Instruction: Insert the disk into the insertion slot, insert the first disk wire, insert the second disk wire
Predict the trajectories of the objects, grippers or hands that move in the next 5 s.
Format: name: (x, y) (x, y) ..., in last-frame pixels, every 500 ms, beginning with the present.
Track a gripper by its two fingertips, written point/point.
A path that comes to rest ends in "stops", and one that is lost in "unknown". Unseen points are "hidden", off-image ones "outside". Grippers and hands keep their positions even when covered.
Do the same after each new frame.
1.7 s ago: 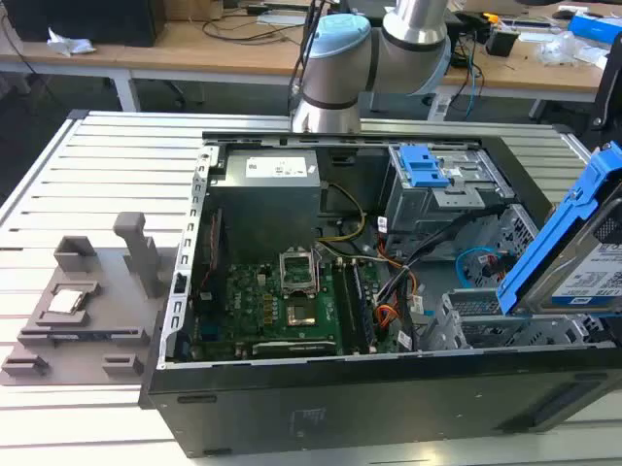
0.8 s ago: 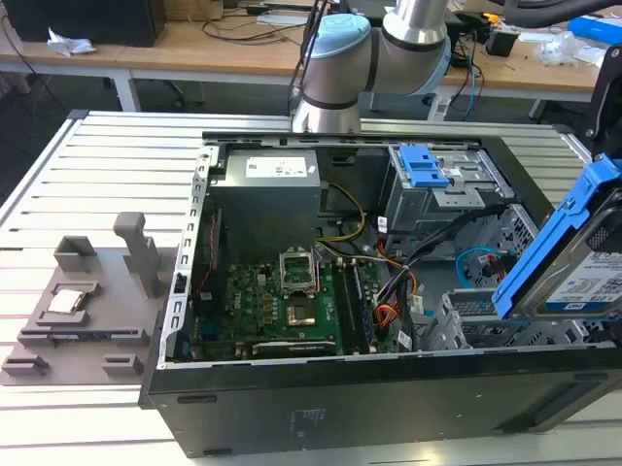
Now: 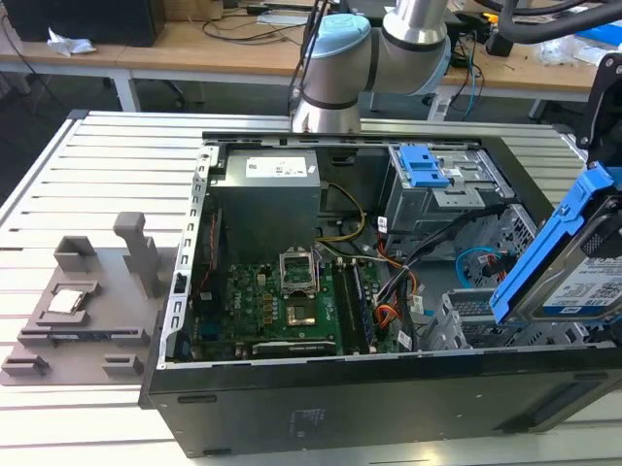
hard drive in blue caddy: (602, 251) (597, 254) (591, 256) (586, 258) (581, 260) (574, 257) (566, 252) (558, 247) (550, 246) (545, 249) (545, 249)
gripper: (577, 218)/(597, 246) (573, 222)/(593, 250) (567, 224)/(587, 252) (562, 227)/(581, 255) (558, 231)/(576, 258) (550, 227)/(567, 253) (539, 220)/(555, 246) (528, 210)/(544, 235) (521, 215)/(536, 239) stops

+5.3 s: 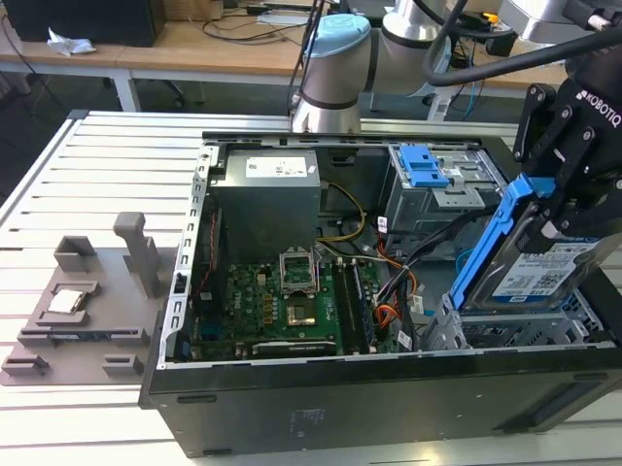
hard drive in blue caddy: (545, 249) (543, 254) (541, 259) (539, 263) (538, 265) (536, 267) (534, 269) (530, 273) (520, 290) (500, 328) (496, 336)
gripper: (518, 219)/(532, 243) (515, 225)/(528, 249) (512, 229)/(525, 253) (510, 233)/(523, 257) (508, 234)/(521, 258) (506, 237)/(519, 261) (504, 241)/(516, 265) (500, 247)/(512, 271) (499, 248)/(511, 271) (498, 245)/(513, 274) (503, 255)/(508, 265)

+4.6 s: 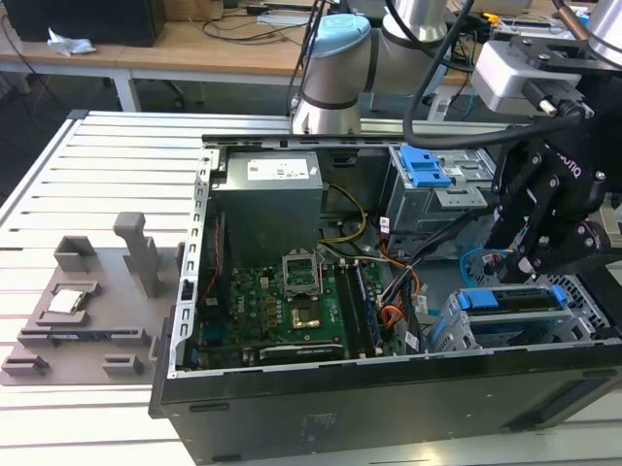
gripper: (499, 246)/(513, 274) (505, 259)/(505, 261) (505, 260)/(505, 261) (515, 259)/(515, 260) (526, 260)/(526, 260) (523, 267)/(523, 267) (521, 271)/(521, 272) (521, 272)/(521, 272) (521, 272)/(521, 272) (521, 272)/(521, 272) (524, 276)/(524, 277)

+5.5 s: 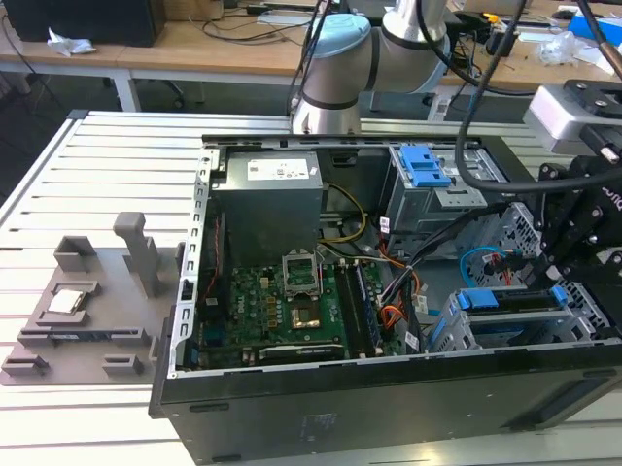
gripper: (544, 277)/(544, 278) (551, 262)/(551, 263) (545, 251)/(546, 252) (542, 245)/(549, 257) (538, 246)/(547, 262) (536, 249)/(545, 265) (531, 254)/(540, 269) (545, 253)/(555, 269) (544, 253)/(554, 269) (546, 251)/(556, 266) (549, 246)/(558, 261)

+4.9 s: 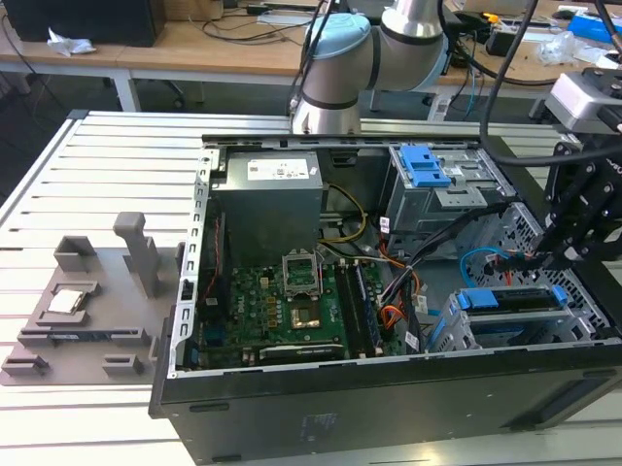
red-orange power wire with black connector: (508, 265) (508, 265) (506, 265) (506, 265) (510, 269) (518, 277) stops
gripper: (549, 246)/(559, 261) (540, 246)/(549, 261) (532, 251)/(541, 266) (533, 252)/(540, 265) (538, 261)/(541, 266) (544, 273)/(547, 278) (545, 277)/(548, 282) (545, 279)/(548, 284) (543, 282)/(546, 287) (542, 282)/(545, 288) (550, 265)/(557, 277)

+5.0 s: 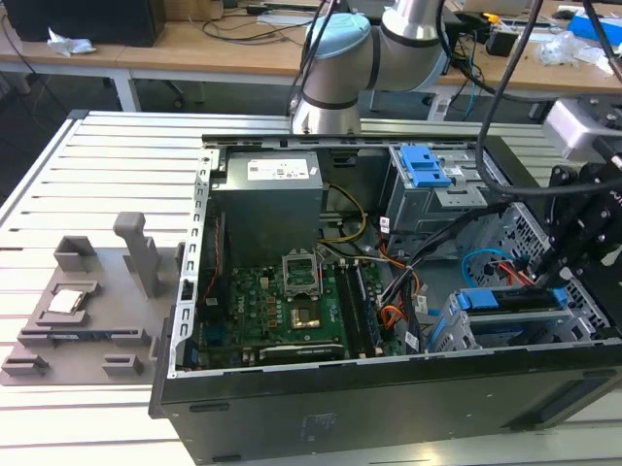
gripper: (550, 265)/(557, 277) (559, 255)/(559, 256) (560, 253)/(561, 254) (560, 253)/(561, 254) (560, 253)/(561, 254) (557, 247)/(564, 259) (550, 236)/(559, 252) (545, 236)/(555, 252) (539, 236)/(549, 251) (533, 238)/(543, 254) (530, 241)/(542, 256)

